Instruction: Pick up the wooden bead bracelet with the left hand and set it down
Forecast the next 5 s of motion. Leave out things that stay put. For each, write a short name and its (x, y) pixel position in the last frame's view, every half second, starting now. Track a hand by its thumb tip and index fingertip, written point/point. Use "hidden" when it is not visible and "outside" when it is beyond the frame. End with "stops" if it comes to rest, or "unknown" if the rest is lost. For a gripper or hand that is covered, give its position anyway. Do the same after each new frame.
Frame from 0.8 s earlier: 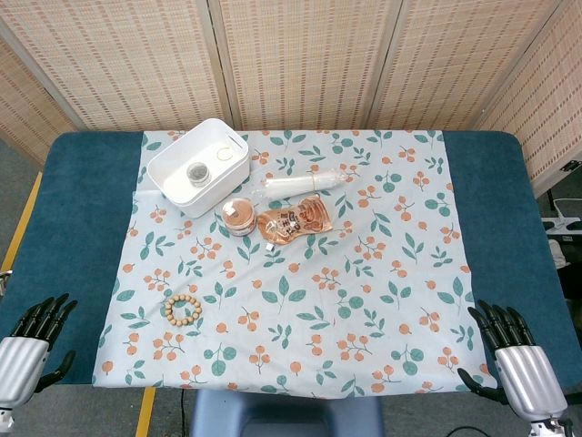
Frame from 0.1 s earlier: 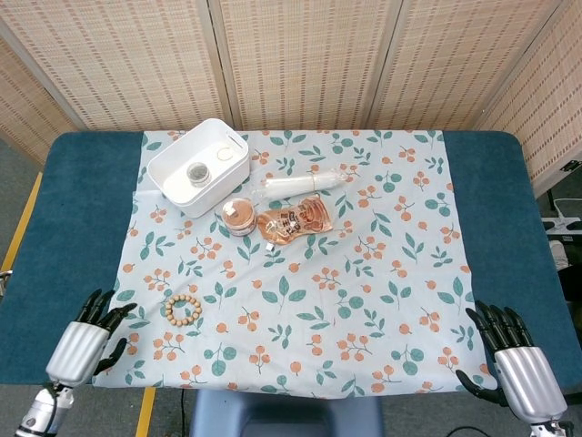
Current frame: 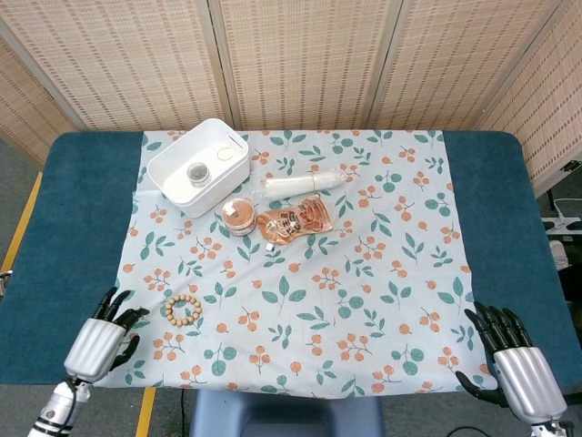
wooden bead bracelet: (183, 310) (183, 310) (183, 310) (176, 311) (169, 317) (157, 314) (144, 302) (134, 272) (129, 257) (125, 265) (127, 269)
left robot hand: (137, 337)/(148, 311) (172, 338)/(183, 315) (174, 340)/(187, 312) (174, 334)/(179, 315) (173, 331)/(176, 319) (159, 306)/(157, 310) (142, 283)/(143, 298) (127, 260)/(141, 276) (113, 247)/(136, 256) (106, 252)/(132, 262) (110, 259)/(135, 268)
right robot hand: (457, 372)/(466, 310) (461, 374)/(470, 311) (463, 375)/(472, 312) (467, 373)/(479, 310) stops

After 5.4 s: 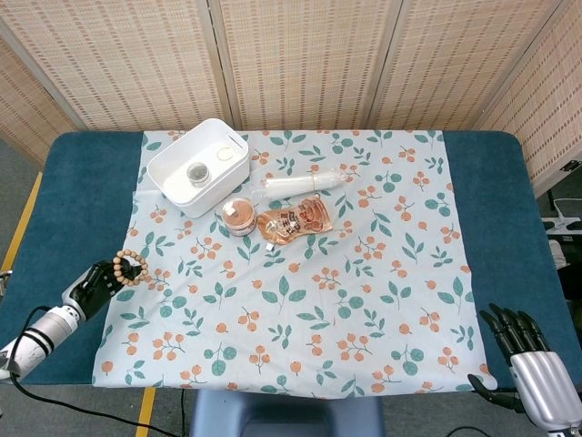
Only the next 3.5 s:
wooden bead bracelet: (130, 268) (139, 271) (143, 278) (142, 279) (146, 277) (159, 287) (182, 308) (194, 314)
left robot hand: (111, 263)/(138, 268) (122, 260)/(145, 267) (126, 263)/(149, 276) (129, 267)/(150, 277) (134, 268)/(155, 274) (149, 290)/(168, 290) (166, 327)/(180, 306) (165, 330)/(176, 289)

